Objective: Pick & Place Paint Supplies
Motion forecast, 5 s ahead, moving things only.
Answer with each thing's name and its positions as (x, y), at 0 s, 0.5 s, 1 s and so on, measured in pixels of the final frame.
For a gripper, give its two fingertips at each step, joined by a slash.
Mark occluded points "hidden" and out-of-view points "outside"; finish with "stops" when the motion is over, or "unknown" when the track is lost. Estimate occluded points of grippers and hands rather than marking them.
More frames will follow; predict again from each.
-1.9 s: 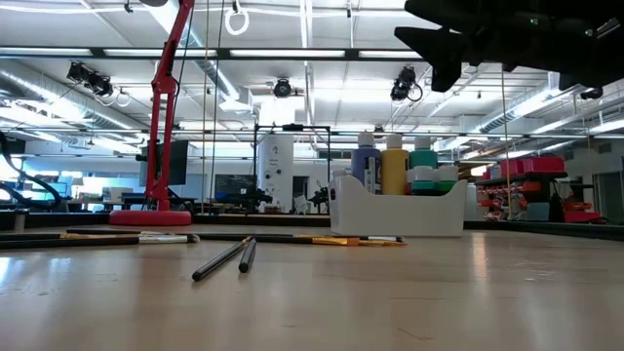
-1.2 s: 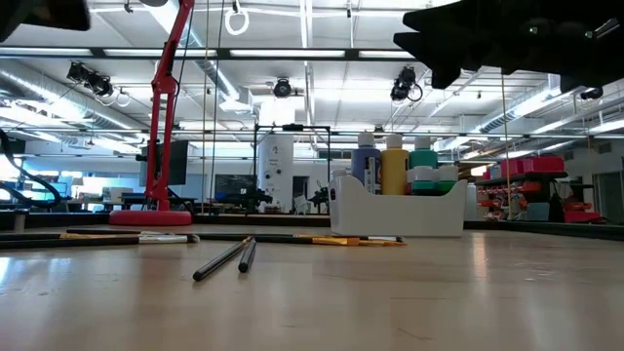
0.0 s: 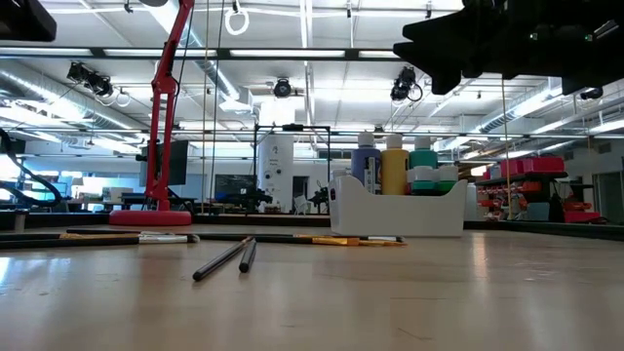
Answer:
red paint bottle: hidden (1, 161) (294, 118) (311, 136) (328, 154) (343, 171) (349, 180) (355, 190) (362, 197) stops
robot's left gripper: outside outside (291, 90)/(284, 87) (337, 122)/(335, 123) (332, 148)/(327, 150) (335, 146)/(329, 148) (335, 146)/(329, 148) (343, 141)/(337, 144) (350, 136)/(347, 138) (330, 80)/(328, 77) outside
robot's right gripper: (400, 33)/(391, 49) (401, 26)/(392, 43) (400, 34)/(391, 54) (404, 74)/(394, 91) (394, 110)/(397, 121) (357, 153)/(358, 153) (352, 177)/(353, 178) (348, 177)/(348, 177) (344, 167)/(344, 167) (350, 124)/(352, 127) (364, 141)/(365, 141)

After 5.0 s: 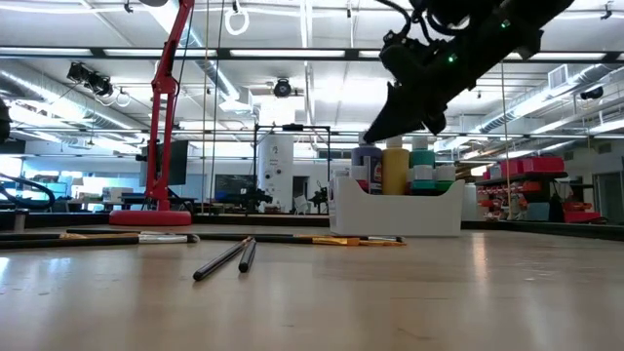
robot's left gripper: outside (282, 1)/outside (281, 4)/outside (280, 4)/(279, 0) (281, 4)/(279, 0) (279, 5)/(278, 0) outside outside outside outside outside
robot's right gripper: (364, 141)/(365, 141) (362, 175)/(362, 175) (363, 199)/(363, 199) (355, 195)/(355, 195) (356, 204)/(356, 204) (356, 194)/(356, 194) (355, 107)/(355, 107) outside outside outside outside

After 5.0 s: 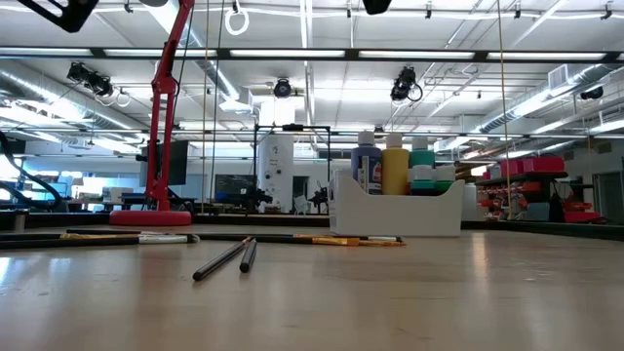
green paint bottle: hidden hidden hidden hidden hidden hidden hidden (300, 50) (329, 46) (330, 45) (370, 68)
robot's left gripper: outside outside outside outside outside outside outside (307, 3)/outside outside outside (327, 9)/(329, 5)
robot's right gripper: outside outside outside outside outside outside outside outside/(289, 23) (297, 27)/(296, 56) (297, 31)/(296, 52) (343, 72)/(352, 78)

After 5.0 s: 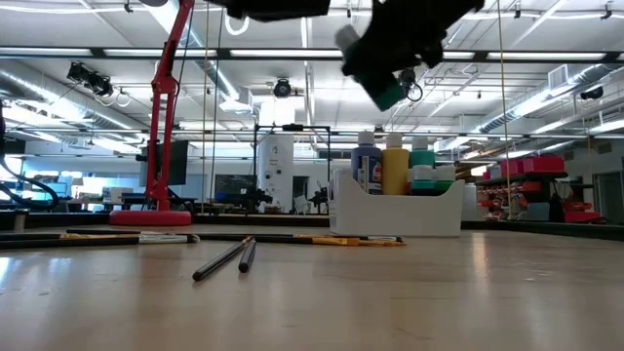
green paint bottle: (370, 68) (376, 114) (383, 160) (389, 179) (395, 192) (399, 199) stops
robot's left gripper: (327, 9)/(329, 5) (324, 10)/(330, 8) (324, 23)/(330, 22) (323, 27)/(328, 27) (322, 29)/(328, 29) (321, 32)/(325, 34) (275, 14)/outside outside outside outside outside
robot's right gripper: (343, 72)/(352, 78) (381, 113)/(396, 115) (364, 160)/(379, 161) (358, 165)/(374, 165) (361, 163)/(370, 163) (360, 125)/(366, 125) (341, 30)/(342, 40) outside/(348, 13) outside/(348, 14) outside/(348, 18) outside/(348, 18)

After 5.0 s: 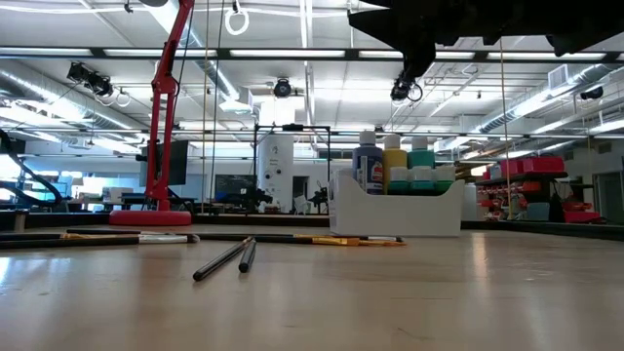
black paint bottle: hidden (12, 183) (178, 65) (259, 56) (278, 73) (294, 66) (305, 63) (320, 89) (361, 99) (389, 108) (377, 159)
peach plastic cup: hidden (55, 165) (74, 166) stops
robot's left gripper: outside outside (154, 48)/(128, 26) (244, 57)/(224, 53) (255, 70)/(240, 69) (263, 64)/(248, 64) (284, 57)/(269, 60) (290, 54)/(275, 57) (289, 45)/(284, 50) (275, 24)/(274, 27) (277, 30)/(277, 33)
robot's right gripper: outside/(348, 18) outside/(351, 10) outside/(303, 12) outside/(266, 15) (269, 9)/(266, 50) (275, 37)/(278, 68) (274, 43)/(275, 70) (281, 52)/(281, 75) (331, 97)/(333, 113) (367, 99)/(378, 105) (351, 149)/(364, 148)

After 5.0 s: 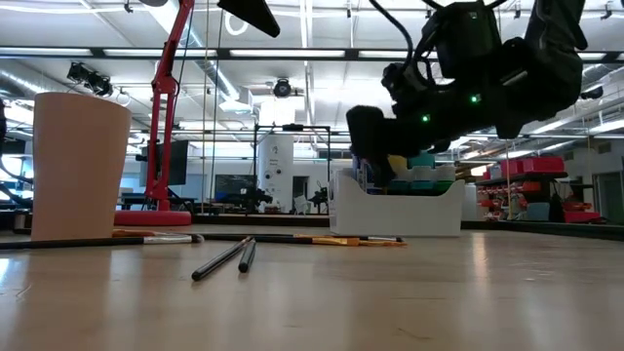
black paint bottle: (377, 159) (384, 188) (377, 196) stops
black-handled paintbrush: (337, 237) (337, 237) (337, 237) (337, 237) (337, 237) (337, 237) (337, 237) (337, 237) (334, 221) (320, 138) (286, 38)
robot's left gripper: (277, 30)/(277, 33) (277, 31)/(276, 34) (276, 32)/(275, 34) (247, 26)/(247, 25) (241, 13)/outside (256, 15)/outside (259, 12)/outside (259, 12)/outside (259, 12)/outside (257, 3)/outside (280, 14)/outside
robot's right gripper: (351, 149)/(364, 148) (346, 154)/(364, 153) (344, 130)/(357, 131) (372, 6)/(379, 14) outside/(369, 4) (368, 77)/(366, 90) (391, 211)/(393, 212) (394, 250)/(397, 245) (398, 243)/(398, 243) (372, 141)/(372, 141) (326, 45)/(326, 45)

